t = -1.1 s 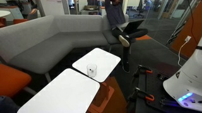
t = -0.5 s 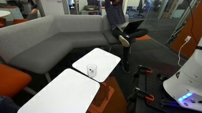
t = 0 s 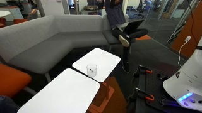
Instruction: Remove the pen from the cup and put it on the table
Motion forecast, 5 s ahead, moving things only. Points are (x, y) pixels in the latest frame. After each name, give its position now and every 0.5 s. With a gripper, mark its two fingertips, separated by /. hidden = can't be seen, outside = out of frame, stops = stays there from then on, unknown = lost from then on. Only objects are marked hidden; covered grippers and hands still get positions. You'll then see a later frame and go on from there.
gripper: (110, 8)/(100, 9) (99, 34)/(87, 35) (92, 43)/(78, 40) (93, 49)/(81, 46) (93, 57)/(85, 55) (92, 62)/(87, 60) (92, 61)/(87, 60) (92, 63)/(88, 62) (93, 66)/(90, 65) (93, 67)/(89, 66) (93, 69)/(90, 68)

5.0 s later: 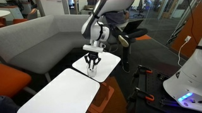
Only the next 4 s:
black-capped marker pen: (92, 71) (92, 71) (92, 66) (93, 60) (94, 55) (97, 49) (97, 52) (97, 59) (96, 62)
gripper: (93, 69)/(90, 68) (93, 70)/(89, 70) (90, 70)/(89, 70) (86, 65)/(85, 64) (94, 54)/(92, 53) (97, 50)/(96, 49) (97, 51)/(96, 51) (98, 52)/(94, 51) (94, 51)/(86, 49)

